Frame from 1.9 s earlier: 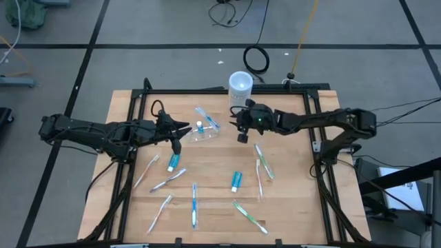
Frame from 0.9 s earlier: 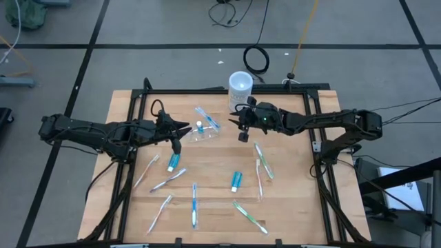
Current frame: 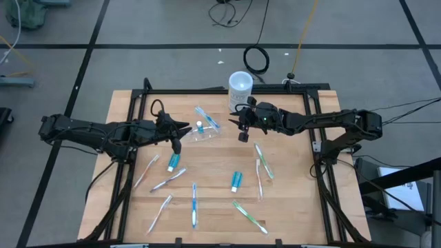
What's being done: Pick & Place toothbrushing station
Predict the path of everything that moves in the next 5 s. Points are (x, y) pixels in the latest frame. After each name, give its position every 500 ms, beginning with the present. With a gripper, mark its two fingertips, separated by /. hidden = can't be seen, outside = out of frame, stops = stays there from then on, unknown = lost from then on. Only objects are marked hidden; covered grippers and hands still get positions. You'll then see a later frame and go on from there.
robot's left gripper: (190, 124)/(192, 127) (190, 124)/(192, 128) (191, 128)/(193, 132) (192, 134)/(193, 138) (194, 153)/(195, 158) (193, 164)/(194, 169) (172, 168)/(175, 171) (169, 169)/(173, 172) (171, 167)/(174, 170) (164, 165)/(171, 171) (166, 165)/(173, 169)
robot's right gripper: (229, 119)/(230, 115) (229, 119)/(230, 115) (228, 120)/(230, 116) (228, 120)/(230, 116) (228, 120)/(230, 116) (229, 121)/(230, 117) (229, 121)/(230, 117) (227, 119)/(229, 115) (226, 117)/(228, 113) (224, 112)/(226, 108) (224, 109)/(225, 104)

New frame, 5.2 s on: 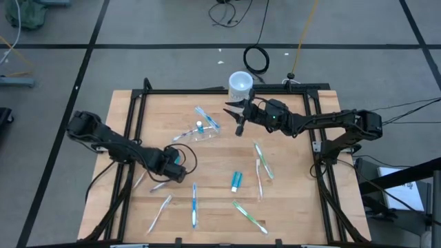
teal toothpaste tube: (175, 163) (176, 163) (176, 162) (183, 160) (205, 161) (216, 157) (216, 163) (216, 163) (216, 163) (213, 173) (213, 175)
robot's left gripper: (168, 167)/(174, 170) (168, 168)/(173, 171) (168, 170)/(172, 172) (176, 167)/(180, 169) (203, 163)/(205, 166) (215, 162)/(215, 166) (212, 166)/(211, 171) (212, 162)/(211, 167) (212, 167)/(210, 171) (211, 172)/(208, 177) (209, 175)/(206, 180)
robot's right gripper: (224, 109)/(225, 104) (224, 109)/(225, 105) (224, 110)/(225, 105) (224, 110)/(225, 105) (229, 126)/(229, 121) (223, 132)/(223, 126) (223, 150)/(222, 144) (225, 164)/(223, 159) (224, 167)/(223, 161) (227, 180)/(224, 174) (227, 180)/(225, 174)

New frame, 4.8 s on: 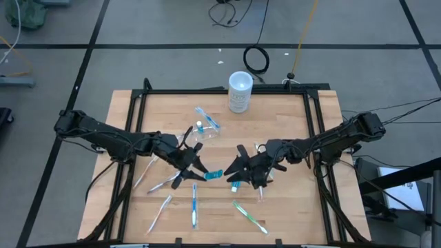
teal toothpaste tube: (212, 175) (213, 174) (213, 173) (215, 165) (217, 156) stops
robot's left gripper: (209, 175)/(207, 180) (209, 175)/(206, 180) (210, 174)/(208, 178) (211, 170)/(209, 175) (212, 161)/(212, 165) stops
robot's right gripper: (228, 181)/(225, 175) (227, 179)/(224, 172) (225, 171)/(223, 163) (228, 176)/(225, 169) (224, 168)/(221, 158) (222, 164)/(218, 155) (221, 159)/(218, 151) (221, 160)/(219, 155) stops

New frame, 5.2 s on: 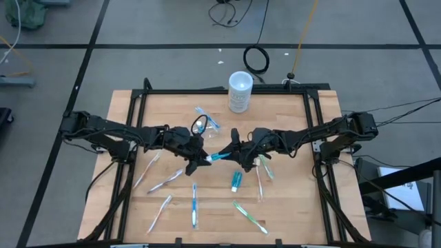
teal toothpaste tube: (218, 156) (221, 138) (227, 124) (230, 126) (229, 129) (228, 131) (228, 133) (227, 134) (225, 131) (208, 124) hidden
robot's left gripper: (211, 159)/(211, 164) (207, 144)/(208, 149) (205, 121)/(207, 127) (220, 129)/(221, 136) (216, 122)/(218, 129) (214, 122)/(216, 131) (221, 131)/(221, 143) (222, 130)/(223, 139) (222, 131)/(222, 136) (200, 119)/(203, 123) (197, 124)/(199, 128)
robot's right gripper: (221, 158)/(219, 154) (222, 140)/(222, 137) (229, 127)/(229, 122) (233, 128)/(233, 123) (232, 131)/(231, 126) (230, 132)/(229, 128) (229, 134)/(228, 129) (229, 133)/(228, 129) (229, 134)/(228, 129) (226, 131)/(226, 122) (226, 132)/(226, 122)

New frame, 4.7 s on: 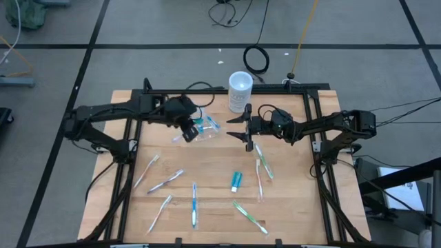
teal toothpaste tube: (198, 120) hidden hidden hidden hidden (199, 130) stops
robot's left gripper: (193, 119)/(195, 123) (198, 127)/(200, 131) (198, 125)/(199, 129) (197, 127)/(197, 131) (196, 127)/(196, 133) (191, 124)/(191, 131) (190, 120)/(190, 129) (166, 129)/(168, 137) (169, 165)/(171, 174) (175, 169)/(179, 176) (177, 172)/(180, 177)

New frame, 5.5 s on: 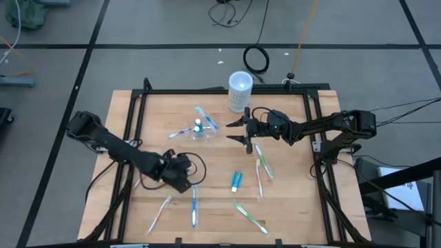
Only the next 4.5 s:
purple and white toothbrush: (170, 175) hidden (191, 107) (188, 113) (181, 118) stops
robot's left gripper: (188, 169)/(189, 170) (187, 121)/(188, 122) (193, 97)/(195, 99) (187, 102)/(189, 103) (181, 107)/(182, 108) (182, 110)/(184, 111) (180, 109)/(186, 113) (174, 105)/(180, 111) (175, 106)/(180, 113) (168, 99)/(174, 104)
robot's right gripper: (226, 136)/(226, 126) (226, 136)/(226, 126) (226, 135)/(226, 126) (226, 135)/(226, 126) (226, 135)/(226, 125) (226, 135)/(226, 126) (226, 136)/(226, 127) (226, 140)/(226, 130) (246, 162)/(247, 154) (271, 177)/(275, 172)

